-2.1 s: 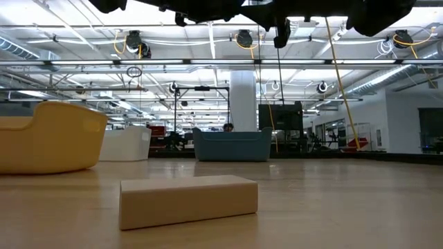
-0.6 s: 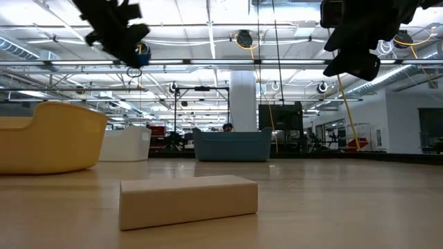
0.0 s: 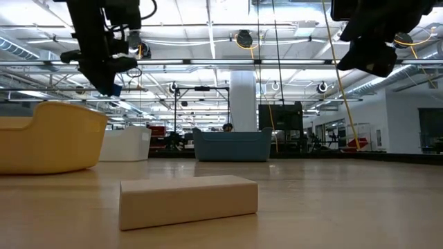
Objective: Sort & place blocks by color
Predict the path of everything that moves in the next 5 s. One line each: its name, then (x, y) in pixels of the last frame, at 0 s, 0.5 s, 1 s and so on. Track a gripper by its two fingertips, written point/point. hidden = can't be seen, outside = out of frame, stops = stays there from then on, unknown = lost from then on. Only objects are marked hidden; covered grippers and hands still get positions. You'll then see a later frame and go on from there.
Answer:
blue block: (115, 90) (126, 108) (128, 117) (127, 118) hidden hidden hidden hidden hidden hidden hidden
robot's left gripper: (106, 94)/(110, 95) (114, 112)/(118, 113) (120, 120)/(124, 122) (117, 121)/(121, 123) (116, 121)/(123, 124) (133, 99)/(140, 99) (157, 71)/(162, 67) (157, 64)/(162, 58) stops
robot's right gripper: (342, 40)/(340, 65) (358, 29)/(354, 57) (362, 43)/(358, 69) (362, 51)/(359, 76) (361, 49)/(361, 75) (429, 17)/(436, 56) outside outside outside outside outside

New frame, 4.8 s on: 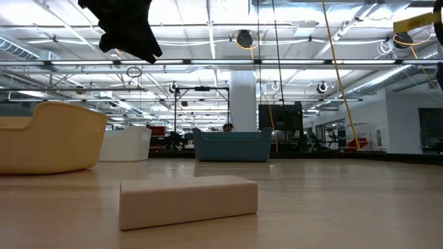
robot's left gripper: (156, 62)/(161, 56) (156, 62)/(161, 56) (156, 62)/(161, 56) (156, 62)/(162, 56) (156, 62)/(162, 55) (156, 62)/(162, 55) (156, 62)/(163, 55) (156, 62)/(163, 55) (156, 62)/(163, 55) (156, 66)/(163, 60) (158, 81)/(165, 77)

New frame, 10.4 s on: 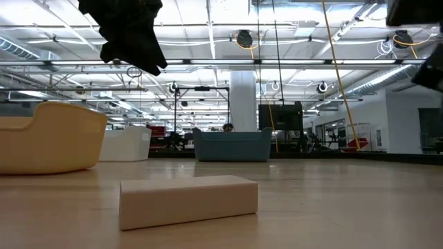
long plain wooden block: hidden (414, 176) (411, 176) (412, 176) (415, 176) (360, 134) (305, 91) (274, 86) (258, 88) (253, 82) (247, 75)
robot's left gripper: (160, 74)/(166, 68) (160, 74)/(166, 68) (161, 74)/(165, 68) (161, 74)/(165, 68) (169, 67)/(173, 60) (175, 61)/(180, 53) (201, 40)/(206, 25) (206, 66)/(214, 51) (213, 83)/(226, 60) (225, 68)/(236, 42) (226, 69)/(234, 52)
robot's right gripper: outside outside/(441, 100) outside outside outside (408, 133)/(403, 139) (303, 81)/(301, 86) (267, 88)/(267, 87) (258, 87)/(258, 85) (254, 85)/(255, 82) (246, 73)/(246, 70)

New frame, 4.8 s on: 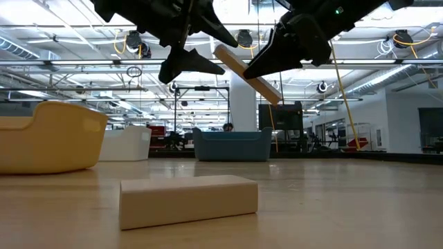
robot's left gripper: (224, 72)/(236, 47) (228, 66)/(231, 60) (227, 68)/(229, 62) (214, 64)/(216, 58) outside outside outside outside (103, 6)/outside (201, 9)/outside (222, 19)/(227, 5)
robot's right gripper: (248, 76)/(248, 73) (247, 74)/(248, 71) (262, 92)/(260, 86) (343, 64)/(339, 79) (428, 123)/(422, 137) (392, 82)/(386, 109) (384, 76)/(379, 104) (386, 77)/(378, 104) (432, 31)/(421, 79) outside outside

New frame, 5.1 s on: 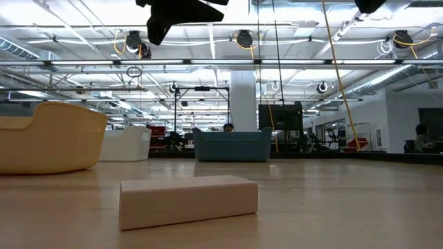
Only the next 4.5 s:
robot's left gripper: (223, 17)/(227, 3) (224, 21)/(229, 8) (224, 20)/(228, 6) (223, 17)/(228, 3) (224, 17)/(228, 3) (216, 34)/(219, 22) stops

